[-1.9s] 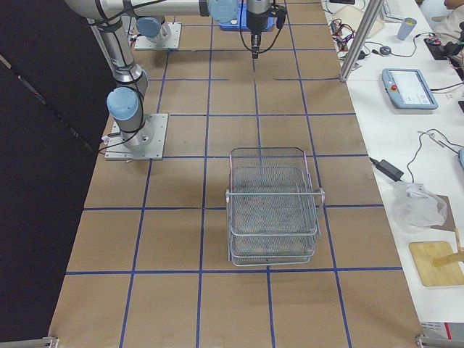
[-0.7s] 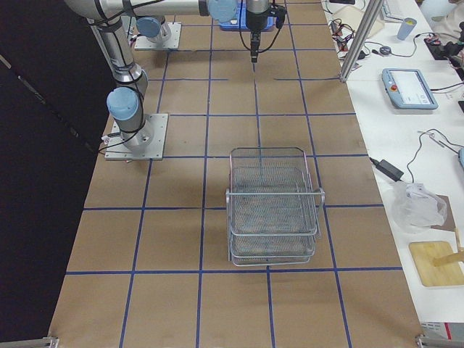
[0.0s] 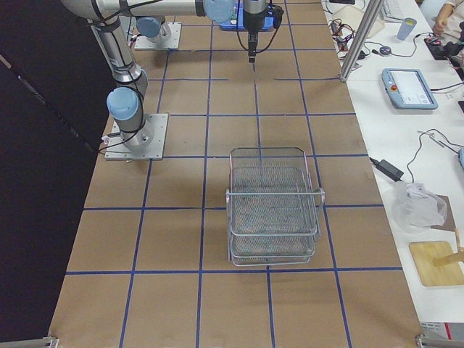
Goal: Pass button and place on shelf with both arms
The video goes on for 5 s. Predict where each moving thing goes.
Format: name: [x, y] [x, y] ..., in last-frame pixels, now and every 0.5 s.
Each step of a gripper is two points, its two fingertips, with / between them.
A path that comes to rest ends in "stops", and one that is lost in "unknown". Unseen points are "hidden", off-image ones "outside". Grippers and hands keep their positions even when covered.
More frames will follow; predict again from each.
robot's left gripper: outside outside outside outside outside outside [243, 5]/[257, 6] [244, 10]/[257, 10] [243, 14]/[257, 14] [243, 16]/[256, 17] [246, 18]/[252, 19]
robot's right gripper: [253, 48]/[252, 62] [252, 47]/[251, 62] [251, 47]/[250, 62] [250, 46]/[250, 61] [249, 44]/[252, 59] [246, 42]/[254, 56] [244, 37]/[256, 52] [244, 40]/[260, 52] [240, 31]/[259, 38] [238, 28]/[258, 31] [237, 30]/[257, 31]

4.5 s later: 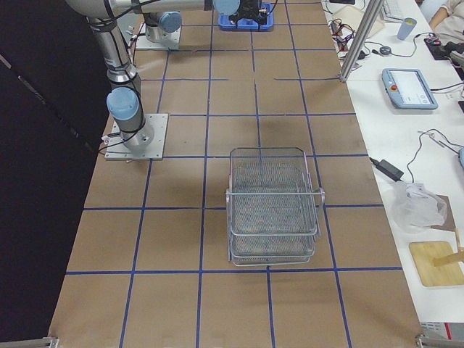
robot's left gripper: [243, 16]/[255, 17] [246, 18]/[252, 19] [246, 15]/[252, 16] [250, 9]/[257, 9] [256, 7]/[262, 6] [255, 9]/[262, 8] [247, 12]/[255, 12] [239, 18]/[248, 18] [240, 21]/[249, 21] stops

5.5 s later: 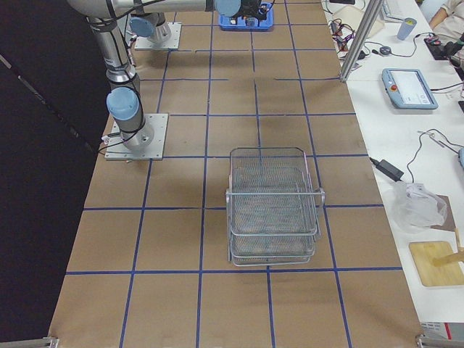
red-capped push button with blue base: [250, 21] [250, 20] [249, 19] [249, 18] [250, 20] [255, 36] [266, 78] [275, 119] [272, 153] [270, 161] [269, 166]
robot's left gripper: [244, 21]/[253, 21] [244, 20]/[252, 20] [244, 19]/[252, 19] [244, 18]/[253, 18] [240, 13]/[260, 12] [249, 5]/[267, 2] outside outside outside outside outside
robot's right gripper: [238, 24]/[258, 26] [242, 23]/[257, 24] [245, 23]/[254, 24] [245, 23]/[254, 23] [245, 24]/[254, 24] [249, 33]/[259, 32] [260, 61]/[270, 61] [269, 123]/[279, 123] [265, 156]/[277, 155] [261, 165]/[277, 165] [256, 142]/[281, 142]

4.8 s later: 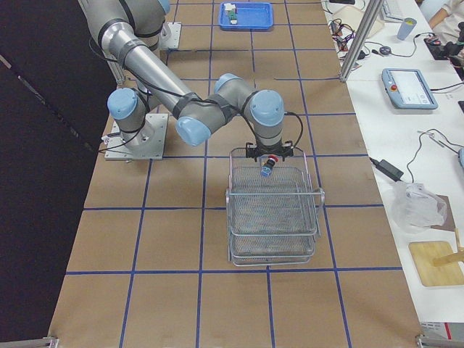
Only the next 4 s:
robot's right gripper: [257, 159]/[282, 158] [255, 105]/[280, 106] [250, 51]/[272, 56] [247, 35]/[264, 45] [242, 38]/[251, 53] [241, 49]/[246, 64] [244, 52]/[246, 66] [252, 45]/[254, 60] [253, 44]/[255, 57]

